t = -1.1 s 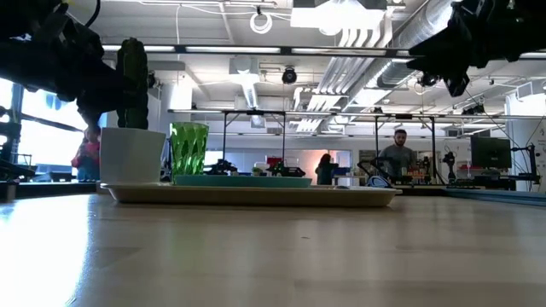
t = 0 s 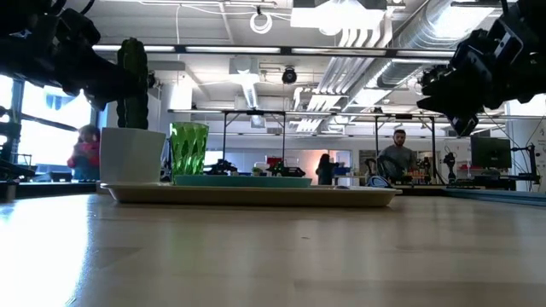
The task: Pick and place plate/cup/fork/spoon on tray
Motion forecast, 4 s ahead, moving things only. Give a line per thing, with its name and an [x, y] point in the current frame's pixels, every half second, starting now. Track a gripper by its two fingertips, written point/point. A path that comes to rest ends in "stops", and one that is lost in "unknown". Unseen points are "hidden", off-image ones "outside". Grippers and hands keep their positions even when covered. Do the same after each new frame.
robot's left gripper: [143, 82]/[139, 72] [142, 85]/[138, 74] [141, 91]/[136, 83] stops
robot's right gripper: [421, 93]/[417, 103] [422, 99]/[418, 109] [425, 107]/[421, 117] stops

